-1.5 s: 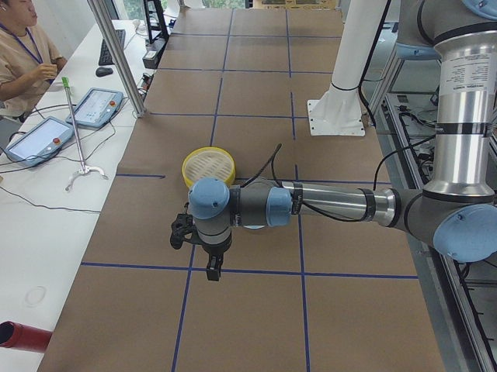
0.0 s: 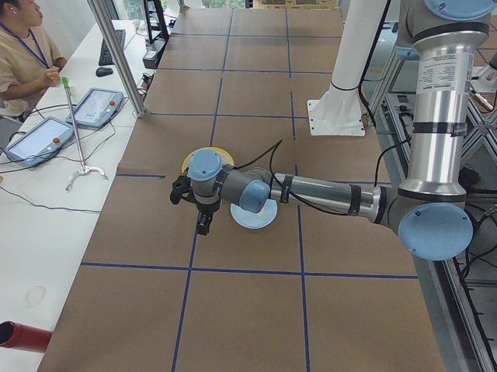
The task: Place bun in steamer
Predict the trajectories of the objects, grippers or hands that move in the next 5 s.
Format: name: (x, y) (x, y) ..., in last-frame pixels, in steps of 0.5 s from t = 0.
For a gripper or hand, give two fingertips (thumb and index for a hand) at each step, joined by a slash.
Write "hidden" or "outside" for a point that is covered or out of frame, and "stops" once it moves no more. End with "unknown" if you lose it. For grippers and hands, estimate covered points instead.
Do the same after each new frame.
white bun: hidden hidden hidden (257, 210) (257, 210) (256, 207) (252, 190) (226, 164) (216, 164) (213, 168) (213, 168)
black robot gripper: (202, 234)/(207, 226) (218, 227)/(224, 219) (235, 221)/(241, 212) (245, 217)/(251, 209) (249, 216)/(253, 209) (251, 212)/(253, 206) (246, 196)/(249, 190) (221, 169)/(223, 164) (211, 168)/(212, 163) (204, 173)/(206, 167) (197, 177)/(199, 171)
seated person's hand: (57, 68)/(60, 74) (57, 69)/(60, 74) (57, 69)/(60, 74) (57, 70)/(61, 74) (57, 70)/(61, 74) (57, 70)/(61, 74) (57, 70)/(61, 74) (57, 70)/(61, 74) (57, 70)/(61, 74) (53, 66)/(58, 70) (39, 52)/(45, 53)

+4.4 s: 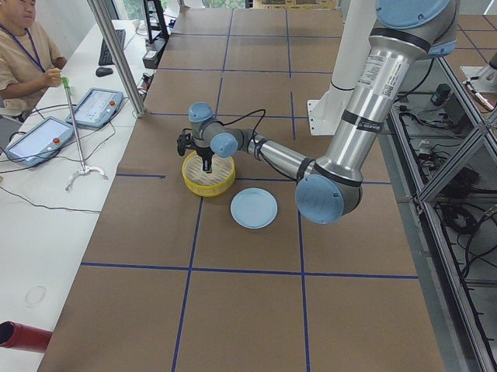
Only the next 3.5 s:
black robot gripper: (207, 171)/(208, 166) (199, 176)/(201, 170) (191, 181)/(194, 173) (183, 186)/(187, 177) (191, 219)/(195, 210) (201, 256)/(205, 247) (212, 273)/(216, 264) (225, 280)/(227, 270)
seated person's hand: (57, 70)/(61, 74) (43, 56)/(48, 57) (28, 42)/(35, 40) (13, 28)/(22, 23) (12, 26)/(21, 20) (13, 25)/(22, 20) (18, 27)/(25, 21) (25, 29)/(29, 24)

